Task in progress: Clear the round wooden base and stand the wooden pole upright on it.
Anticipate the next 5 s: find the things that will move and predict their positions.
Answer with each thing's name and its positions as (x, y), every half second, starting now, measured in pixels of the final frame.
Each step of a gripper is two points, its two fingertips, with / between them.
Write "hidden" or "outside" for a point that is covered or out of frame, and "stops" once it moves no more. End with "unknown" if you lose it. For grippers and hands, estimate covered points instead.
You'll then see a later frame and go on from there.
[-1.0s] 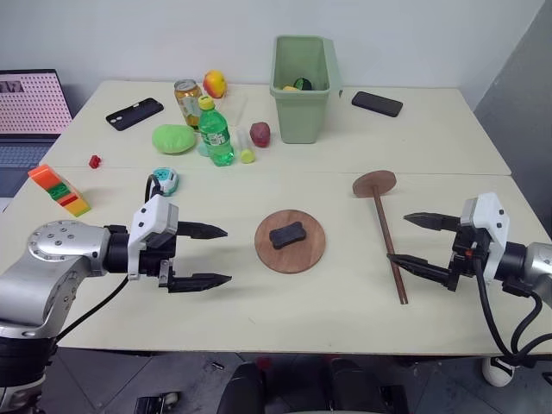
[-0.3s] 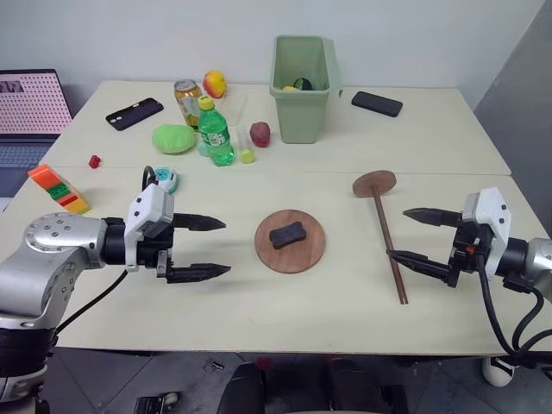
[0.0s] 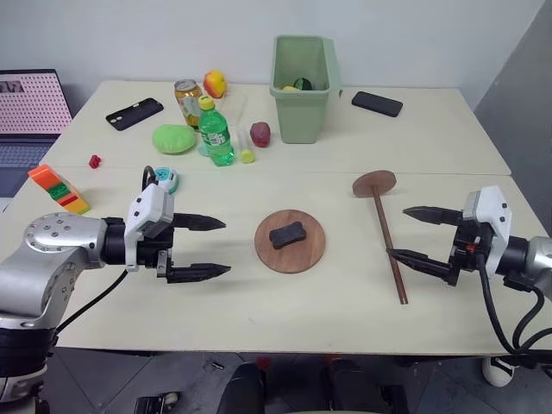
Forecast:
black bone-shaped eraser: (288, 235) (288, 235) (288, 235) (265, 218) (234, 199) (209, 188) (209, 188) (202, 191) (198, 192) (194, 193) (190, 195)
wooden pole with round disc top: (383, 219) (383, 219) (383, 219) (383, 219) (383, 219) (383, 219) (383, 219) (378, 217) (374, 216) (368, 215) (363, 213)
left gripper: (226, 226)/(231, 268) (263, 220)/(270, 259) (292, 222)/(301, 246) (266, 208)/(275, 225) (232, 191)/(243, 203) (201, 178)/(223, 185) (179, 170)/(206, 189) (208, 190)/(207, 233) (227, 203)/(217, 250) (232, 208)/(221, 255) (237, 213)/(225, 259)
right gripper: (402, 210)/(386, 250) (383, 222)/(377, 272) (367, 223)/(365, 273) (363, 216)/(359, 267) (358, 210)/(352, 259) (355, 205)/(348, 254) (361, 206)/(352, 253) (383, 205)/(363, 230) (385, 209)/(366, 225) (377, 216)/(367, 231) (370, 223)/(368, 237)

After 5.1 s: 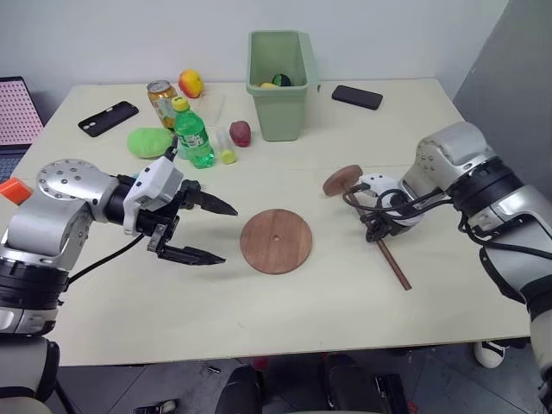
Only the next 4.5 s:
wooden pole with round disc top: (361, 213) (357, 148) (339, 112) (310, 139) (281, 167) (270, 170) (265, 167) (270, 168) (272, 165) (277, 165)
left gripper: (238, 214)/(226, 260) (238, 210)/(228, 255) (236, 210)/(228, 254) (233, 219)/(225, 264) (229, 228)/(222, 273) (229, 231)/(221, 278) stops
right gripper: (368, 224)/(368, 238) (344, 185)/(339, 191) (314, 161)/(307, 165) (291, 180)/(286, 186) (269, 200)/(266, 207) (263, 203)/(260, 211) (262, 202)/(258, 209) (268, 209)/(262, 221) (291, 216)/(279, 242) (317, 213)/(303, 248)

